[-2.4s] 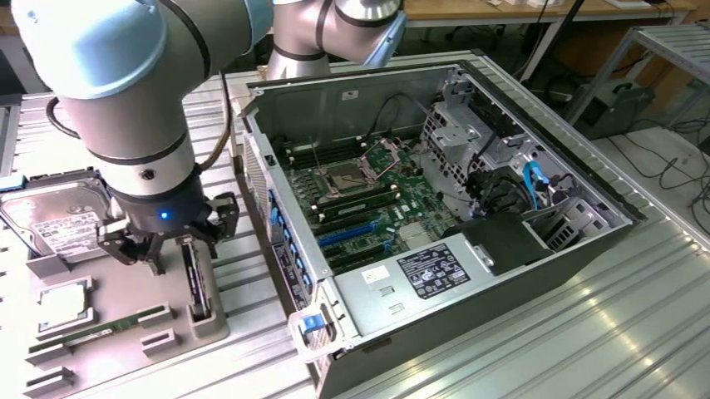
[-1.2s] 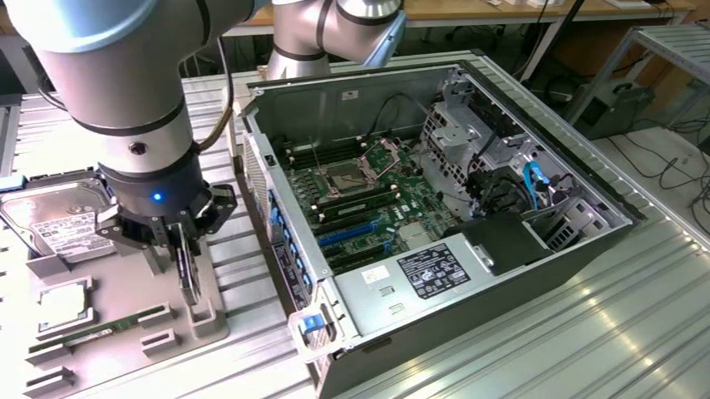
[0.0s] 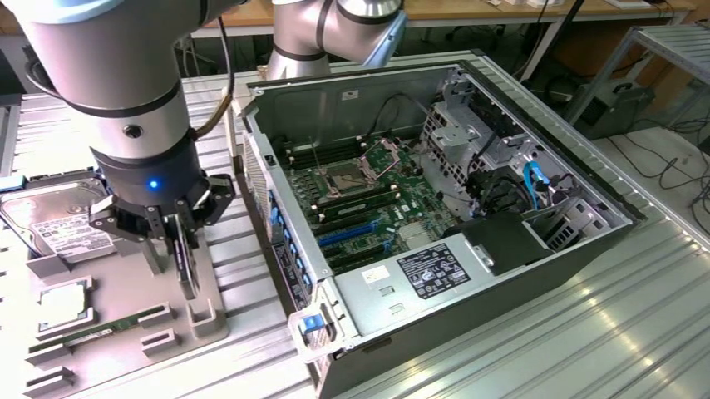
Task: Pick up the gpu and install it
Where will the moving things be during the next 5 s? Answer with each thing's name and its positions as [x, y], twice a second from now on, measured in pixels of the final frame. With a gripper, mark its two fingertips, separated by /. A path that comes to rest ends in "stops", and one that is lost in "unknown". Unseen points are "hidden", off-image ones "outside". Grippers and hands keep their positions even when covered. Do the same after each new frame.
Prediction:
graphics card: [183, 258] [181, 253] [180, 247] [178, 242] [177, 235] [173, 224] [170, 211] [167, 200] [164, 190] [161, 180] [160, 174]
gripper: [192, 243]/[175, 247] [190, 236]/[173, 241] [188, 230]/[170, 235] [187, 227]/[170, 232] [186, 223]/[168, 228] [183, 212]/[164, 216] [180, 201]/[160, 206] [177, 190]/[156, 194] [174, 179]/[153, 184] [172, 168]/[151, 173] [172, 167]/[150, 172]

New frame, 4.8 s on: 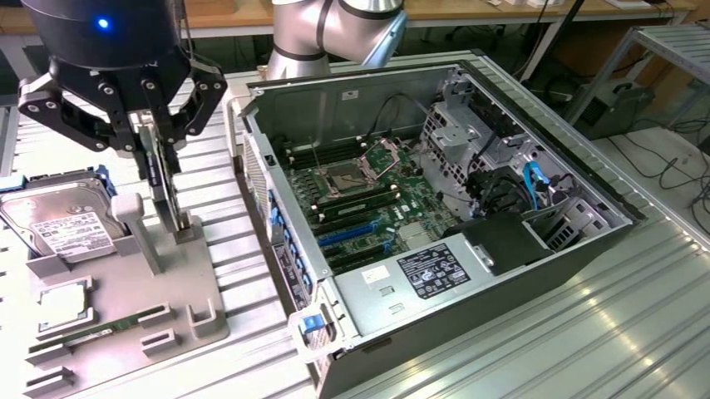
graphics card: [160, 174] [159, 171] [158, 165] [157, 164] [160, 162] [169, 160] [177, 157] [189, 155] [202, 153] [212, 151] [222, 149]
gripper: [172, 167]/[150, 172] [172, 167]/[150, 171] [170, 159]/[147, 164] [169, 158]/[147, 162] [170, 158]/[148, 162] [174, 157]/[152, 161] [190, 154]/[168, 158] [201, 152]/[180, 156] [212, 150]/[192, 154] [223, 148]/[203, 152] [230, 147]/[210, 151]

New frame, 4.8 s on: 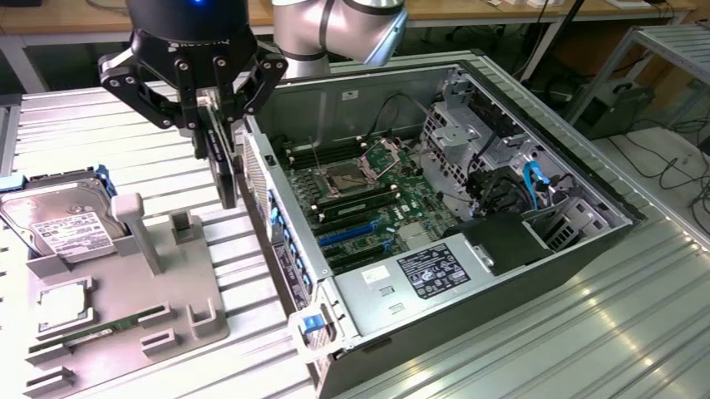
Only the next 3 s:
graphics card: [219, 150] [228, 148] [239, 147] [250, 145] [261, 144] [272, 142] [283, 140]
gripper: [227, 147]/[207, 151] [233, 146]/[214, 150] [244, 144]/[225, 148] [251, 143]/[233, 147] [260, 141]/[242, 145] [271, 139]/[253, 143] [281, 138]/[263, 141]

